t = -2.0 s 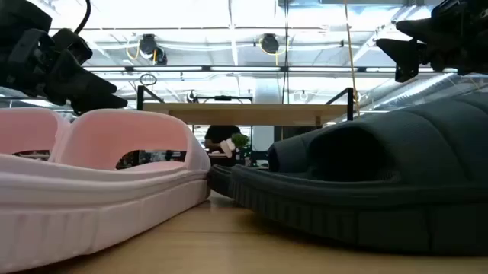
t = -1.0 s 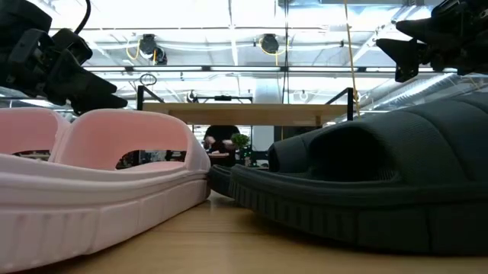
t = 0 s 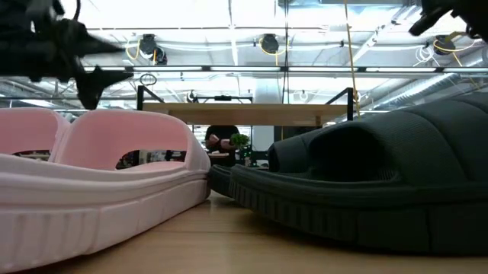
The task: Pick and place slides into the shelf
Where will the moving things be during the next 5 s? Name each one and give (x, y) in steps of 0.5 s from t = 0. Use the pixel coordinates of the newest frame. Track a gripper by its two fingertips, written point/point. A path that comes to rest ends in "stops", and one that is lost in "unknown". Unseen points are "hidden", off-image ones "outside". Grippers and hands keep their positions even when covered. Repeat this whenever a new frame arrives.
robot's left gripper: (136, 71)/(128, 46) (133, 21)/outside outside outside outside outside outside outside (11, 5)/outside outside (10, 60)/outside

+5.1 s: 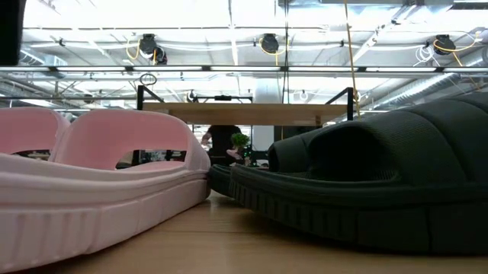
pink slide sandal: (27, 164) (27, 164) (27, 164) (27, 164) (27, 164) (27, 165) (29, 166) (31, 165) (33, 154) (38, 118) (91, 63)
robot's left gripper: (21, 69)/outside (4, 69)/outside outside outside (16, 135)/outside (28, 120)/(26, 144) (40, 116)/(37, 141) (45, 139)/(44, 149) (41, 138)/(41, 138) (40, 116)/(40, 116) (88, 65)/(88, 65)

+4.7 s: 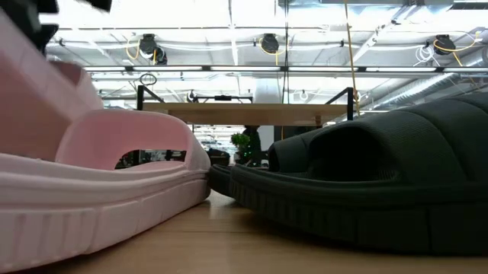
pink slide sandal: (40, 107) (126, 34) (161, 37) (196, 40) (193, 62) (191, 85) (188, 79) (183, 82) (180, 86) (176, 90) (174, 94)
robot's left gripper: (48, 98)/(48, 98) (135, 32)/(135, 32) (194, 19)/(194, 19) (196, 48)/(196, 48) (196, 74)/(196, 74) (192, 84)/(192, 84) (189, 78)/(189, 78) (187, 83)/(187, 83) (186, 90)/(186, 90) (178, 97)/(178, 97) (178, 97)/(178, 100)

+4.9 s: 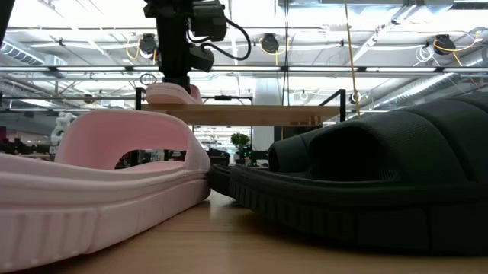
pink slide sandal: (99, 186) (99, 186) (99, 186) (99, 186) (99, 186) (99, 186) (99, 186) (99, 186) (103, 181) (128, 173) (157, 95)
robot's left gripper: (178, 97)/(178, 100) (178, 96)/(178, 102) (176, 86)/(177, 94) (179, 40)/(182, 45) (155, 20)/(147, 8) (171, 15)/outside (143, 98)/(138, 100) (146, 109)/(141, 115) (148, 122)/(147, 134) (155, 146)/(156, 151) (143, 97)/(143, 97)

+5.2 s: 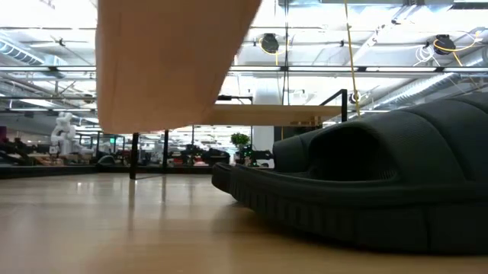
pink slide sandal: (168, 46) (200, 14) (213, 4) (229, 20) (235, 75) (230, 81) (227, 81) (227, 79) (225, 79) (222, 79) (219, 80)
robot's left gripper: (164, 45)/(164, 45) outside outside (237, 19)/(237, 19) (235, 74)/(235, 74) (234, 82)/(234, 82) (231, 78)/(231, 78) (233, 73)/(233, 73) (230, 76)/(230, 76) (228, 79)/(228, 79) (216, 94)/(216, 94)

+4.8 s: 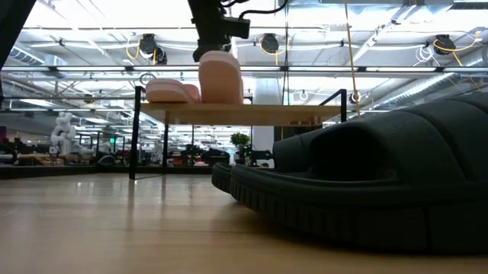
pink slide sandal: (172, 92) (169, 92) (165, 93) (162, 93) stops
pink slide sandal: (221, 78) (217, 83) (212, 87) (208, 91) (207, 91) stops
wooden shelf with black metal frame: (239, 127) (235, 127) (231, 128) (227, 128) stops
robot's left gripper: (225, 81)/(225, 81) (214, 95)/(214, 95) (211, 83)/(211, 85) (210, 87)/(210, 88) (211, 90)/(210, 91) (207, 90)/(207, 93) (208, 89)/(208, 93) (209, 89)/(209, 93) (209, 89)/(209, 93) (208, 78)/(209, 81) (200, 46)/(201, 50)

